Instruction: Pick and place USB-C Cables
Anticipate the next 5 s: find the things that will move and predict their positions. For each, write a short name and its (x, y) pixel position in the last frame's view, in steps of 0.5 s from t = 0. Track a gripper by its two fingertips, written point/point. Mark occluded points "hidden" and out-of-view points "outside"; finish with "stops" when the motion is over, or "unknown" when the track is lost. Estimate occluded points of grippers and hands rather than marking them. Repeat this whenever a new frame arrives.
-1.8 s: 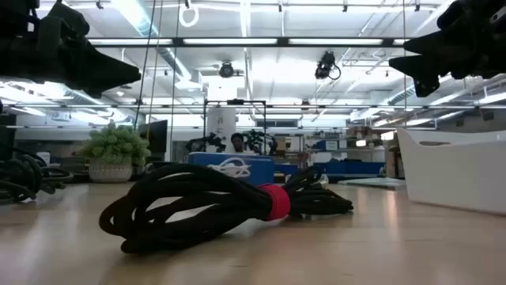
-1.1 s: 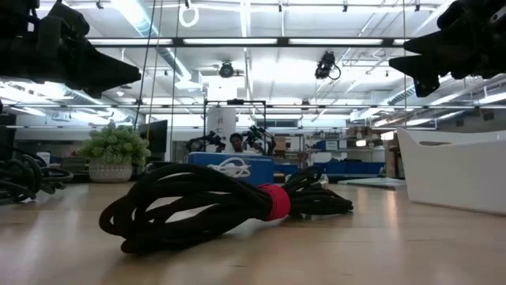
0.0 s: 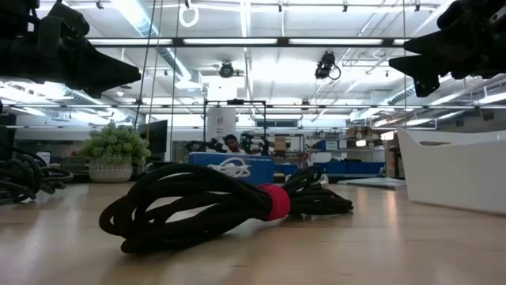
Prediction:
robot's right gripper: (401, 48)/(388, 64) (401, 48)/(388, 64) (401, 48)/(388, 64) outside/(393, 5) outside/(364, 5) (312, 39)/(317, 48) (299, 131)/(308, 133) (303, 162)/(311, 161) (306, 182)/(312, 179) (313, 183)/(315, 182) (321, 171)/(321, 171)

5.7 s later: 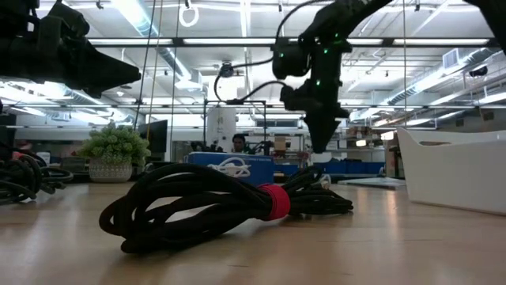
small white coiled cable: (317, 181) (320, 181) (327, 177) (342, 145) (369, 82) (444, 78) (482, 92) hidden hidden hidden hidden
robot's right gripper: (315, 154)/(318, 154) (320, 182)/(327, 180) (323, 188)/(325, 187) (330, 154)/(332, 154) (358, 87)/(359, 89) (456, 87)/(457, 89) outside outside outside (495, 99)/outside (401, 29)/(412, 36)

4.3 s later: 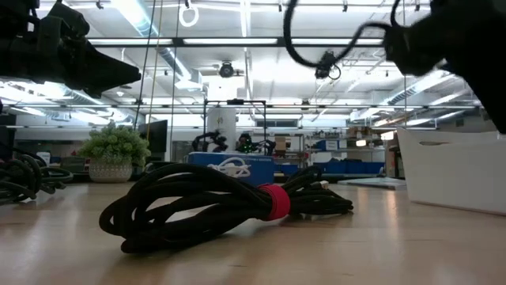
robot's right gripper: outside (441, 54)/(452, 59) (368, 0)/(379, 12) outside outside outside (158, 7)/(164, 22) (190, 61)/(191, 77) (268, 168)/(239, 171) (292, 194)/(255, 189) (287, 207)/(265, 202)

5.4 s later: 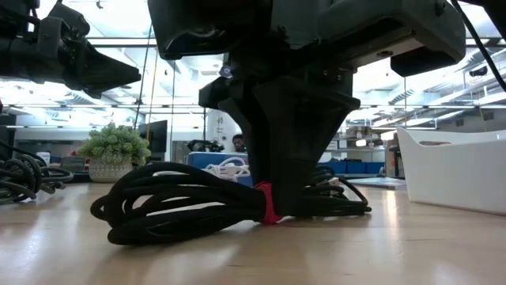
black cable with red strap: (228, 203) (220, 136) (255, 51) (357, 2) hidden hidden hidden hidden (486, 71) hidden hidden
robot's right gripper: (283, 206)/(272, 204) (264, 145)/(257, 147) (281, 58)/(276, 65) outside outside outside outside (482, 26)/(486, 29) outside outside outside

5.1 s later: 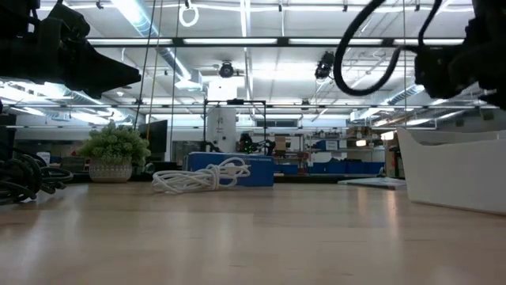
robot's right gripper: outside outside outside (488, 133)/(502, 134) (397, 114)/(412, 123) (290, 56)/(303, 76) outside/(219, 2) outside outside (192, 58)/(201, 68) (196, 94)/(205, 101)

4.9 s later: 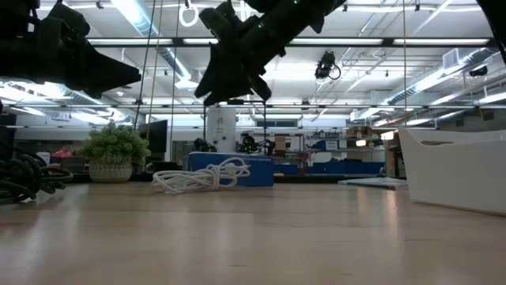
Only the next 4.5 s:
large white bundled cable: (202, 177) (202, 177) (202, 177) (202, 176) (222, 171) (285, 100) (379, 78) (478, 116) (491, 138) (494, 146)
white plastic basket: (460, 170) (460, 170) (460, 170) (460, 170) (460, 170) (460, 170) (460, 170) (460, 170) (466, 171) (472, 171)
robot's right gripper: (196, 93)/(204, 101) (189, 115)/(195, 117) (192, 156)/(195, 151) (215, 179)/(211, 172) (226, 185)/(227, 183) (310, 119)/(311, 120) (403, 42)/(404, 47) outside outside outside

